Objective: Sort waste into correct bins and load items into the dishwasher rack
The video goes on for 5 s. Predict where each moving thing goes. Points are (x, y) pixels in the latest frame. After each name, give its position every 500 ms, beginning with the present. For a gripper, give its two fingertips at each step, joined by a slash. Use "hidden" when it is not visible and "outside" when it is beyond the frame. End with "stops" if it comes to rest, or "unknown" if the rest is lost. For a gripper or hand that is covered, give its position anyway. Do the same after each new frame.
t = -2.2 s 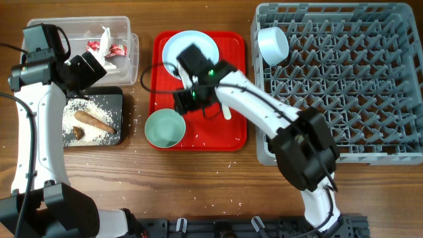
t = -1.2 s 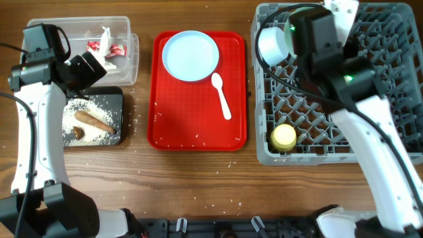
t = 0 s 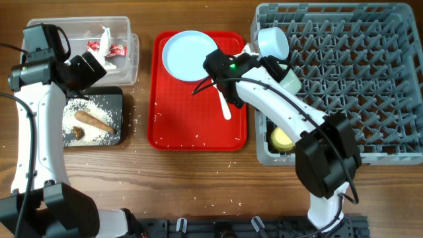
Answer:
green bowl: (285, 79) (276, 91) stops
light blue plate: (190, 56) (190, 56) (190, 56) (190, 56) (191, 57) (194, 60) (213, 54) (304, 18) (314, 40) (314, 46) (315, 45)
robot's right gripper: (282, 76)/(291, 64) (251, 59)/(272, 38) (182, 82)/(206, 61) (183, 48)/(210, 44) (212, 58)/(225, 60) (221, 68)/(221, 68) (227, 39)/(227, 39) (367, 1)/(367, 1) (348, 17)/(349, 17) (295, 40)/(329, 25) (216, 44)/(244, 41)

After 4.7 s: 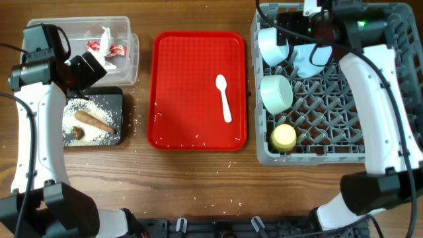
white plastic spoon: (223, 98) (223, 98) (224, 98) (226, 97) (242, 100) (272, 107) (303, 114) (313, 116) stops
robot's right gripper: (275, 27)/(313, 23) (198, 70)/(223, 66) (213, 87)/(228, 83) (222, 92)/(223, 92) (311, 64)/(311, 65) (307, 85)/(324, 95) (292, 80)/(326, 79) (282, 80)/(319, 77) (290, 82)/(330, 73) (288, 124)/(323, 118) (293, 124)/(328, 119)

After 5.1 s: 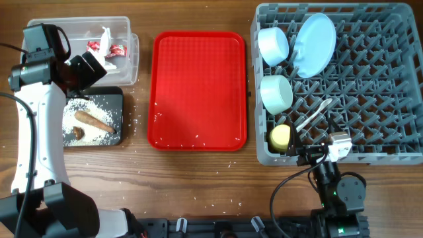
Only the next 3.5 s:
robot's left gripper: (70, 92)/(99, 71) (73, 90)/(103, 70) (67, 66)/(103, 48) (100, 118)/(132, 112) (103, 124)/(135, 120) (107, 129)/(138, 124) stops

